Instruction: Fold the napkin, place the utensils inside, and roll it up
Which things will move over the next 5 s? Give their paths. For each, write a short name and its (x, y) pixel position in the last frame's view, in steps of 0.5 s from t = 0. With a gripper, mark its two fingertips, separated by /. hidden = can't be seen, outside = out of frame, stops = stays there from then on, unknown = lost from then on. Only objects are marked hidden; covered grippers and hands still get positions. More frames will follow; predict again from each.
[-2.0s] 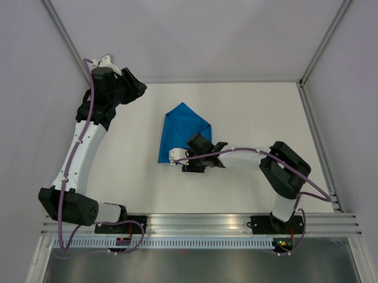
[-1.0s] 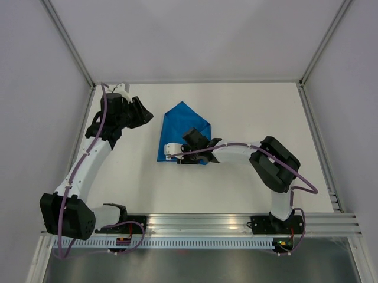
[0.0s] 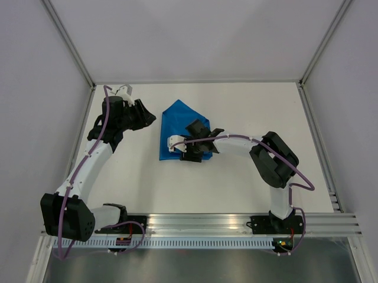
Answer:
blue cloth napkin: (185, 134) (185, 134) (185, 134) (185, 134) (185, 134) (185, 133) (185, 133) (191, 134) (201, 137) (205, 140) (206, 140)
robot's left gripper: (148, 119)/(155, 117) (148, 119)/(155, 117) (148, 119)/(155, 117) (147, 119)/(155, 117) (142, 116)/(147, 115) (148, 110)/(151, 110) (173, 122)/(173, 122) (190, 135)/(190, 135) (194, 146)/(198, 153) (199, 154)/(204, 166) (201, 153)/(206, 166)
robot's right gripper: (191, 159)/(191, 147) (194, 162)/(193, 148) (193, 160)/(191, 146) (192, 158)/(192, 149) (192, 158)/(192, 150) (192, 153)/(191, 150) (192, 153)/(192, 150) (197, 155)/(197, 153) (207, 161)/(207, 159) (210, 163)/(210, 162) (211, 163)/(211, 163)

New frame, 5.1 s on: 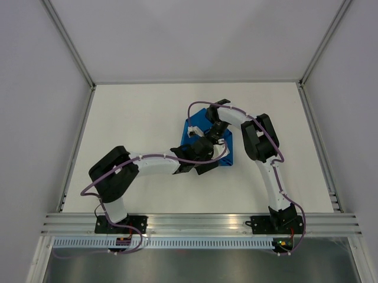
blue cloth napkin: (206, 140) (207, 140) (205, 141) (203, 142) (202, 143) (200, 142) (196, 143) (194, 146) (193, 146) stops
robot's left gripper: (201, 153)/(206, 166) (203, 155)/(208, 167) (209, 161)/(210, 162) (211, 160)/(211, 160) (214, 160)/(214, 160) (206, 160)/(206, 160) (206, 161)/(206, 161) (205, 164)/(205, 164) stops
robot's right gripper: (211, 163)/(211, 163) (211, 163)/(211, 163) (213, 162)/(213, 161) (216, 155)/(216, 151) (221, 147)/(224, 140) (221, 134)/(227, 125) (221, 148)/(223, 136) (214, 171)/(212, 157) (209, 171)/(206, 157) (206, 165)/(204, 157) (206, 164)/(204, 161)

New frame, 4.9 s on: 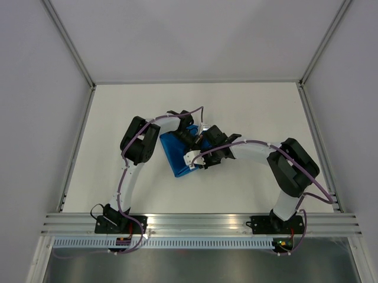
blue cloth napkin: (190, 148) (190, 147) (193, 147) (196, 146) (199, 144) (199, 144) (199, 144) (199, 144) (198, 144) (197, 145) (200, 145)
robot's left gripper: (203, 164)/(203, 164) (198, 158)/(201, 158) (186, 133)/(191, 134) (164, 119)/(172, 119) (182, 132)/(192, 139) (197, 150)/(204, 160) (201, 157)/(207, 168) (203, 159)/(207, 166) (206, 162)/(207, 164) (209, 162)/(209, 163) (209, 163)/(210, 163)
robot's right gripper: (206, 164)/(205, 161) (206, 163)/(205, 161) (206, 162)/(206, 161) (209, 164)/(209, 163) (209, 163)/(209, 163) (209, 163)/(209, 163) (209, 163)/(209, 163) (209, 163)/(209, 163) (209, 163)/(209, 162) (211, 155)/(211, 150) (220, 132)/(223, 127)

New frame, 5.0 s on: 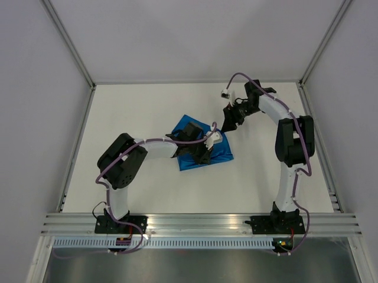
blue cloth napkin: (201, 145) (199, 147) (197, 148) (195, 149) (194, 151) (193, 152) (195, 153) (197, 151) (200, 150) stops
robot's left gripper: (210, 162)/(210, 163) (209, 162)/(209, 162) (209, 165)/(209, 165) (208, 167)/(208, 167) (206, 167)/(206, 167) (202, 158)/(204, 158) (186, 126)/(191, 127) (162, 119)/(171, 121) (181, 143)/(189, 149) (199, 161)/(206, 170) (205, 161)/(211, 171)
robot's right gripper: (222, 131)/(225, 125) (228, 149)/(231, 138) (216, 174)/(215, 160) (210, 170)/(209, 159) (208, 167)/(207, 164) (209, 168)/(208, 165) stops

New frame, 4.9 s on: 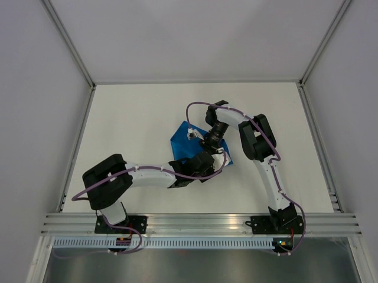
blue cloth napkin: (200, 150) (200, 150) (197, 150) (197, 150) (195, 151) (192, 154) (189, 157) (190, 155) (193, 151) stops
robot's left gripper: (205, 161)/(210, 171) (205, 163)/(209, 169) (208, 167)/(208, 167) (208, 164)/(208, 164) (207, 163)/(207, 163) (203, 169)/(203, 169) (202, 171)/(202, 171) (200, 163)/(202, 164) (185, 126)/(191, 127) (165, 110)/(173, 111) (188, 130)/(196, 138)
robot's right gripper: (210, 167)/(210, 166) (210, 167)/(210, 166) (211, 166)/(210, 163) (225, 133)/(226, 127) (229, 154)/(231, 142) (213, 176)/(211, 161) (206, 171)/(203, 161) (206, 167)/(205, 163) stops

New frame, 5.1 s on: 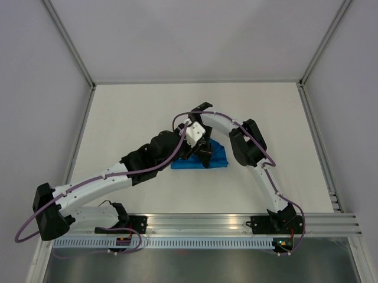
blue cloth napkin: (197, 152) (197, 152) (197, 153) (197, 154) (196, 154) (208, 155) (216, 158) (215, 160) (212, 160) stops
robot's left gripper: (190, 134)/(197, 142) (196, 161)/(200, 170) (196, 164)/(201, 174) (202, 168)/(202, 169) (205, 167)/(206, 168) (213, 166)/(213, 167) (222, 173)/(222, 174) (218, 174)/(218, 174) stops
robot's right gripper: (206, 167)/(206, 167) (207, 170)/(207, 170) (207, 171)/(207, 171) (207, 171)/(208, 170) (209, 165)/(210, 161) (221, 132)/(226, 127) (249, 122)/(257, 119) (241, 145)/(246, 135) (231, 181)/(229, 167) (226, 184)/(224, 175) (225, 180)/(223, 171)

